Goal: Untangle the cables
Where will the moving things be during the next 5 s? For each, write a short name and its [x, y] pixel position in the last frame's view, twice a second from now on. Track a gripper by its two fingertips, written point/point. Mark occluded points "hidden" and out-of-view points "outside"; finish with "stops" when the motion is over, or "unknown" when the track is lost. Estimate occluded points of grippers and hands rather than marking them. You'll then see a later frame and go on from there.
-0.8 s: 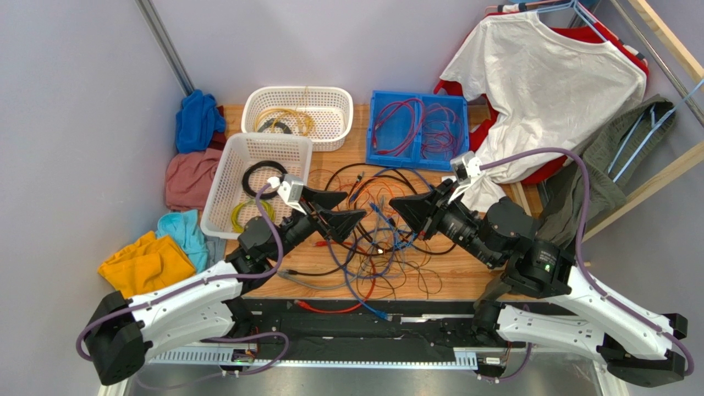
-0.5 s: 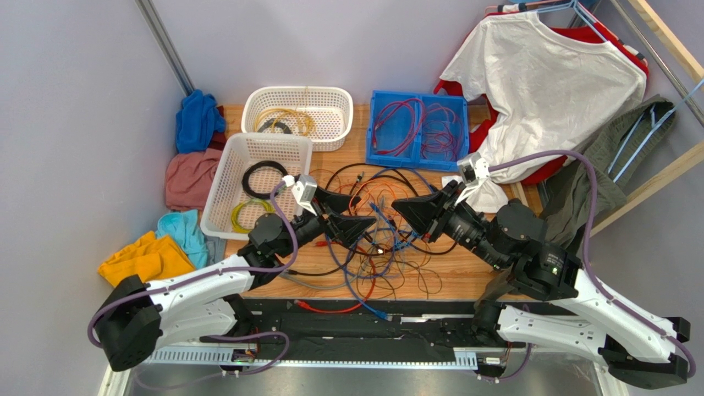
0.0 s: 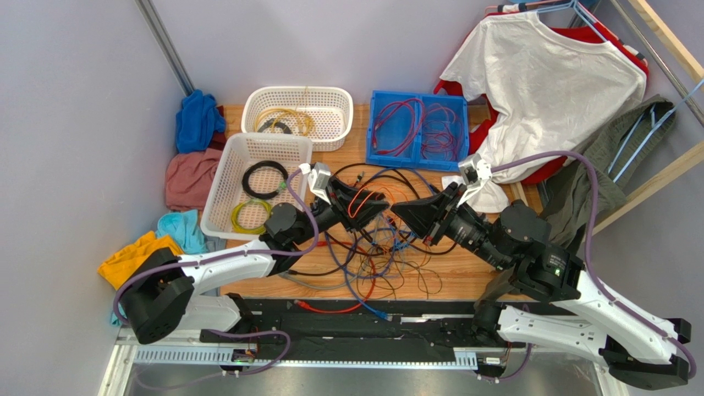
thin red wire: [368, 205] [379, 174] [378, 174] [379, 175] [372, 176] [384, 157] [418, 99] [419, 92] [427, 94] [428, 101] [440, 124]
robot's left gripper: [384, 195]/[388, 202] [357, 146]/[357, 146] [359, 145]/[359, 145] [357, 148]/[357, 148] [346, 147]/[346, 147] [331, 198]/[357, 205] [329, 212]/[354, 217] [334, 228]/[356, 231] [326, 236]/[346, 238] [323, 243]/[344, 245] [325, 248]/[346, 250]
robot's right gripper: [393, 206]/[393, 206] [415, 214]/[429, 208] [384, 210]/[399, 202] [373, 205]/[389, 199] [385, 202]/[385, 202] [412, 151]/[412, 151] [453, 65]/[453, 65] [448, 54]/[448, 54] [455, 50]/[455, 50] [467, 59]/[467, 59] [478, 65]/[478, 65]

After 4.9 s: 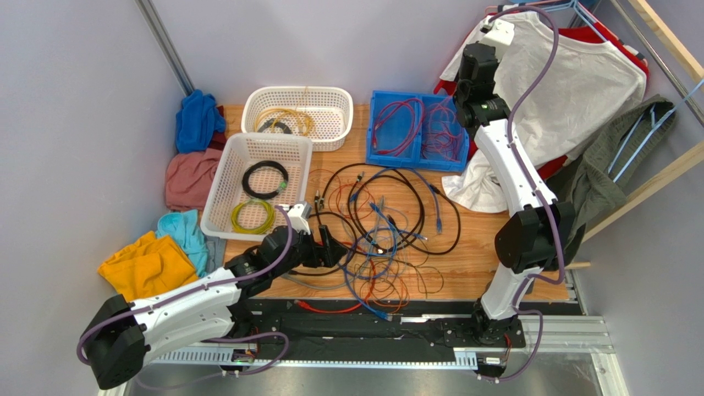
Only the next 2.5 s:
robot's left gripper: [324, 248]/[346, 249] [328, 249]/[349, 251] [333, 251]/[353, 253] [332, 247]/[352, 249] [315, 239]/[340, 239] [300, 237]/[327, 236]
robot's right gripper: [478, 64]/[478, 64] [468, 88]/[468, 88] [462, 109]/[463, 110] [442, 119]/[462, 125] [385, 165]/[406, 165] [396, 230]/[419, 226]

